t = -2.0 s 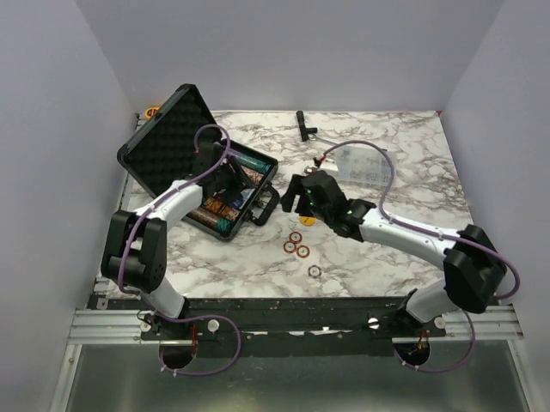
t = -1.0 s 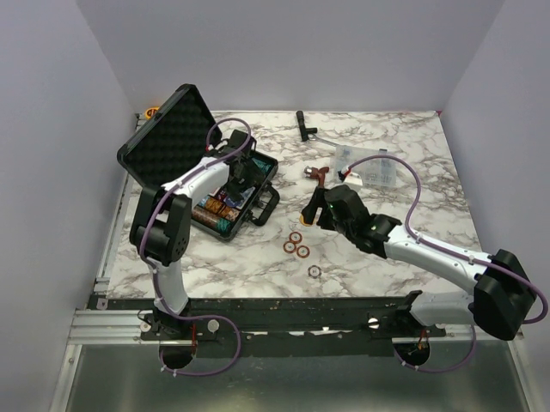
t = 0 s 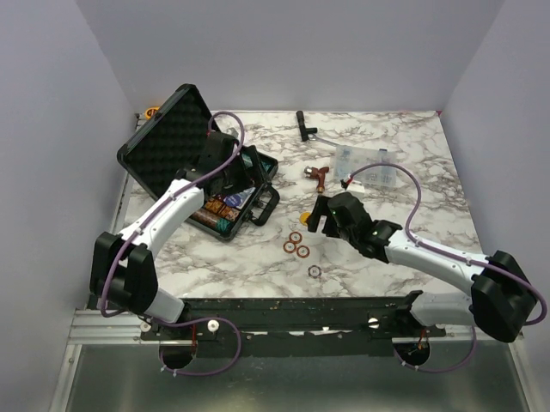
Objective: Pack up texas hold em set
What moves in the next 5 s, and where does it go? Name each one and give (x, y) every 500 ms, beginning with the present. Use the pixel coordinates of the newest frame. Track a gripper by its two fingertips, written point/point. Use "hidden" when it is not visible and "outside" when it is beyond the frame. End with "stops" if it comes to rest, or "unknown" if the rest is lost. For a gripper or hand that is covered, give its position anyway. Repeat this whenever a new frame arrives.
yellow blind button: (307, 219) (307, 219) (307, 219) (307, 219) (308, 220) (306, 215) (273, 207) (226, 199) hidden (210, 179) (209, 179)
robot's left gripper: (245, 189)/(270, 180) (290, 205)/(316, 208) (300, 208)/(324, 218) (297, 216)/(318, 225) (302, 217)/(314, 223) (303, 216)/(313, 222) (280, 204)/(292, 209) (232, 197)/(238, 198) (226, 193)/(240, 193) (204, 180)/(227, 177) (202, 180)/(222, 177)
robot's right gripper: (309, 219)/(334, 223) (338, 220)/(361, 230) (351, 222)/(372, 235) (353, 223)/(374, 236) (353, 223)/(374, 236) (352, 224)/(374, 237) (351, 224)/(372, 237) (348, 222)/(370, 235) (345, 223)/(367, 235) (340, 224)/(362, 235) (340, 224)/(362, 235)

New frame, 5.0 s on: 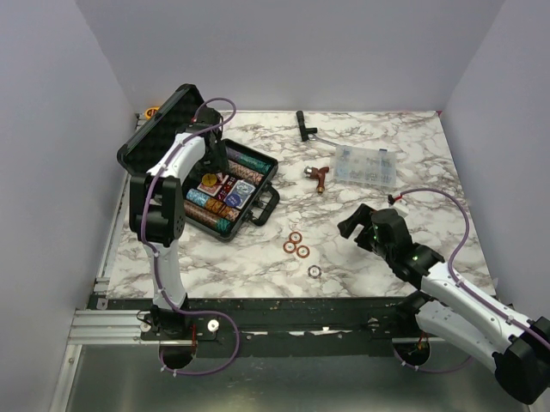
robot's left gripper: (202, 180)/(222, 177) (203, 184)/(222, 179) (203, 185)/(219, 180) (201, 189)/(219, 185) (197, 188)/(215, 186) (197, 188)/(214, 188) (203, 188)/(212, 188) (200, 190)/(208, 190) (197, 188)/(207, 190) (200, 186)/(206, 187) (193, 182)/(197, 184)

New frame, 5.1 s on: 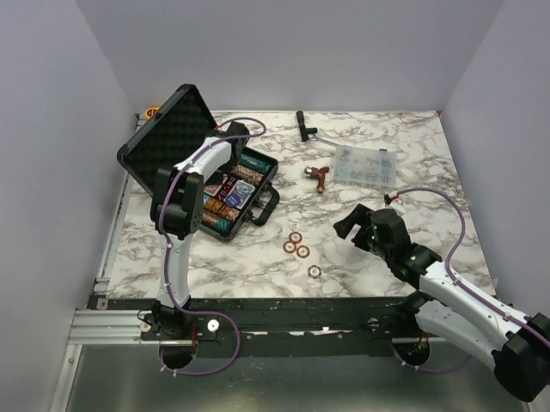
robot's left gripper: (194, 183)/(196, 184) (200, 185)/(201, 185) (217, 189)/(217, 189) (234, 200)/(234, 200) (234, 197)/(235, 197) (231, 198)/(234, 197) (222, 199)/(231, 197) (215, 191)/(234, 187) (247, 210)/(270, 211) (251, 228)/(274, 229) (246, 232)/(268, 233)
robot's right gripper: (336, 225)/(357, 235) (335, 225)/(356, 235) (334, 225)/(355, 235) (333, 225)/(354, 235) (333, 226)/(354, 235) (333, 226)/(354, 236) (333, 226)/(354, 235) (324, 233)/(346, 240) (308, 245)/(333, 248) (306, 265)/(331, 266) (298, 272)/(320, 271)

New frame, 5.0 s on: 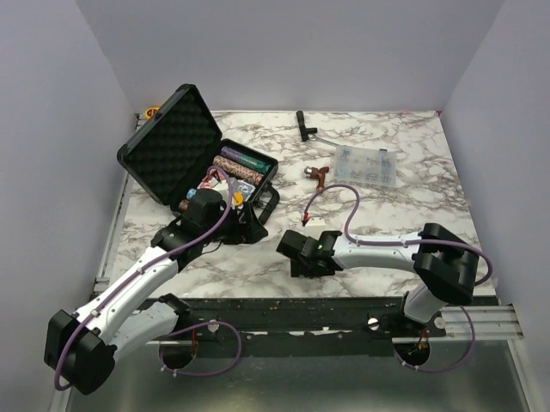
robot's left gripper: (246, 232)/(268, 233) (246, 236)/(268, 235) (252, 243)/(272, 241) (263, 248)/(280, 242) (270, 249)/(286, 245) (272, 249)/(293, 250) (293, 256)/(315, 264) (291, 262)/(312, 271) stops
robot's right gripper: (298, 272)/(320, 272) (303, 272)/(317, 272) (302, 270)/(313, 269) (301, 259)/(310, 258) (303, 259)/(318, 257) (319, 246)/(348, 252) (345, 231)/(372, 245) (349, 238)/(375, 253) (346, 239)/(372, 254) stops

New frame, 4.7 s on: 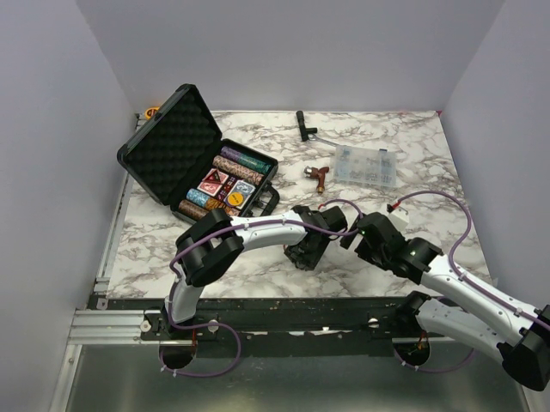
robot's left gripper: (295, 262)/(307, 269) (295, 262)/(308, 270) (296, 262)/(305, 267) (287, 255)/(296, 260) (289, 238)/(297, 244) (290, 230)/(298, 236) (296, 225)/(303, 231) (294, 227)/(301, 234) (287, 220)/(300, 228) (263, 209)/(279, 208) (274, 214)/(278, 212)
robot's right gripper: (343, 239)/(369, 254) (343, 240)/(368, 255) (342, 243)/(368, 257) (330, 251)/(354, 265) (324, 233)/(340, 248) (307, 222)/(315, 232) (299, 225)/(305, 231) (297, 230)/(298, 231) (297, 227)/(297, 227) (295, 222)/(295, 222) (284, 220)/(284, 220)

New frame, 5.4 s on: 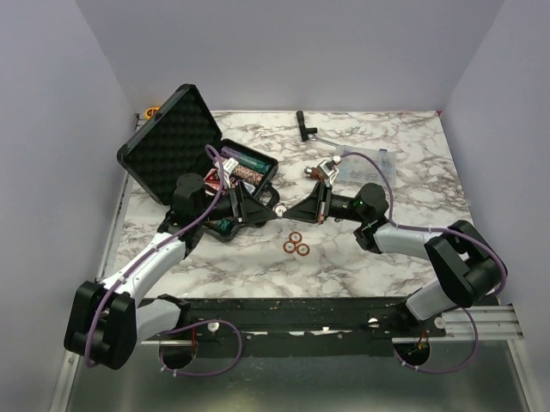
robot's left gripper: (273, 215)/(277, 213) (278, 212)/(279, 211) (264, 199)/(264, 199) (229, 207)/(229, 207) (234, 212)/(234, 212) (237, 216)/(238, 216) (238, 216)/(238, 216) (234, 213)/(234, 214) (233, 216)/(234, 216) (227, 211)/(239, 214) (239, 214)/(259, 215)
robot's right gripper: (283, 215)/(283, 215) (281, 215)/(281, 215) (282, 210)/(288, 216) (300, 220)/(311, 229) (300, 223)/(312, 232) (301, 224)/(312, 233) (301, 225)/(312, 234) (301, 226)/(313, 235) (301, 227)/(313, 236) (302, 228)/(314, 237) (297, 236)/(318, 237)

